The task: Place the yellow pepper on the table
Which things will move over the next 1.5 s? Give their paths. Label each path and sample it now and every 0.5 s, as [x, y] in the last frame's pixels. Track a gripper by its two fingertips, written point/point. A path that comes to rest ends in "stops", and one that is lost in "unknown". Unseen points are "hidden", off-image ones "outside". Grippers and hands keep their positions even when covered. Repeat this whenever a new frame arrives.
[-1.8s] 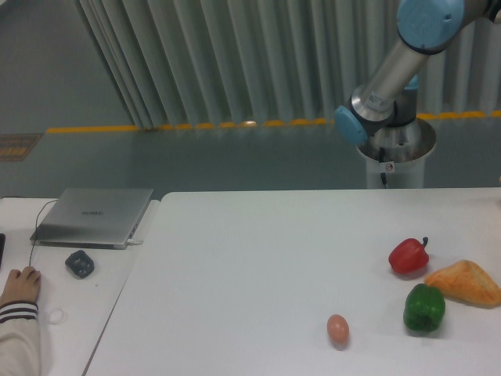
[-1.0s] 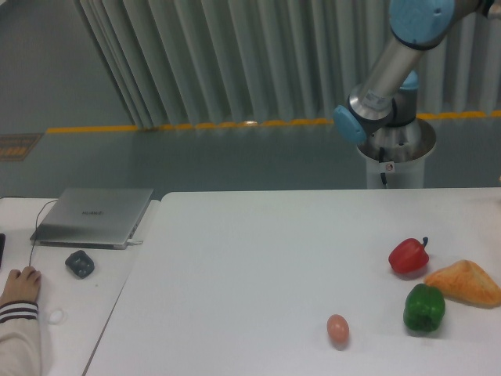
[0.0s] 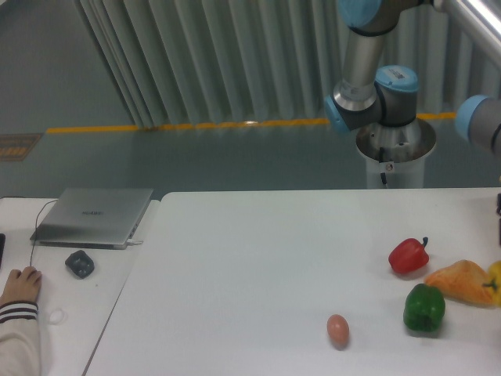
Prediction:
yellow bell pepper: [499, 283] [481, 311] [477, 326] [477, 326]
gripper: outside outside/[489, 301] outside/[483, 295] outside

